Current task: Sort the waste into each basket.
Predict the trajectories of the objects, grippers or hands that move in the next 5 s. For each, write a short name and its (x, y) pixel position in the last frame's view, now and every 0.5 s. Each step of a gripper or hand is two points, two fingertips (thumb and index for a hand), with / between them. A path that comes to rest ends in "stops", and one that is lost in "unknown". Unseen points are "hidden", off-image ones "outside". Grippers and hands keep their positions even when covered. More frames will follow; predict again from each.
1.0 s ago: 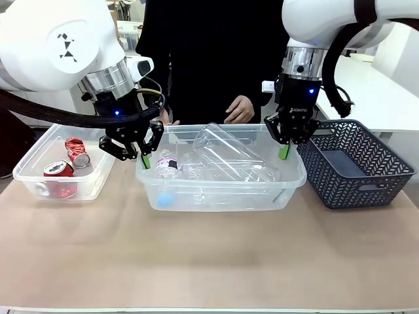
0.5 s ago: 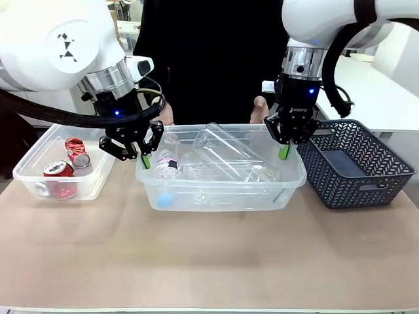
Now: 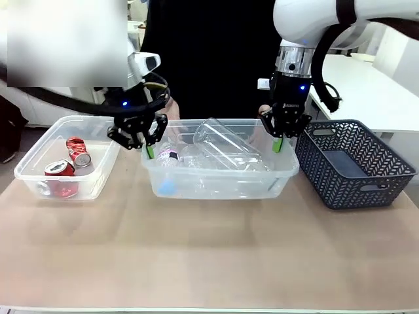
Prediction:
clear plastic bin of bottles: (220, 159) (216, 150) (213, 145) (213, 143) (212, 143) (213, 143) (213, 143) (213, 142) (213, 140) (196, 136) (179, 131)
hand on the left: (172, 113)/(178, 136) (164, 110)/(173, 134) (159, 107)/(169, 132) (159, 106)/(168, 131) (161, 106)/(169, 131) (164, 105)/(171, 131) (164, 106)/(172, 131) (164, 106)/(171, 131) (163, 105)/(170, 129) (164, 100)/(166, 121) (165, 95)/(162, 114)
hand on the right: (263, 108)/(249, 142) (258, 110)/(247, 140) (255, 111)/(245, 139) (254, 110)/(244, 138) (254, 109)/(245, 138) (255, 109)/(246, 138) (255, 110)/(246, 138) (254, 109)/(245, 137) (252, 107)/(244, 134) (234, 116)/(225, 140) (215, 126)/(207, 147)
robot's left gripper: (151, 159)/(149, 160) (154, 142)/(152, 143) (155, 141)/(153, 141) (156, 141)/(151, 142) (162, 134)/(147, 138) (156, 99)/(125, 111) (154, 100)/(122, 114) (155, 99)/(123, 113) (159, 86)/(130, 106) (73, 32)/(70, 83) (59, 42)/(57, 93)
robot's right gripper: (278, 153)/(276, 153) (263, 140)/(262, 140) (265, 140)/(263, 140) (266, 140)/(262, 140) (277, 119)/(264, 116) (311, 105)/(286, 91) (314, 109)/(289, 92) (313, 108)/(288, 92) (316, 99)/(298, 73) (417, 81)/outside (404, 86)/(411, 35)

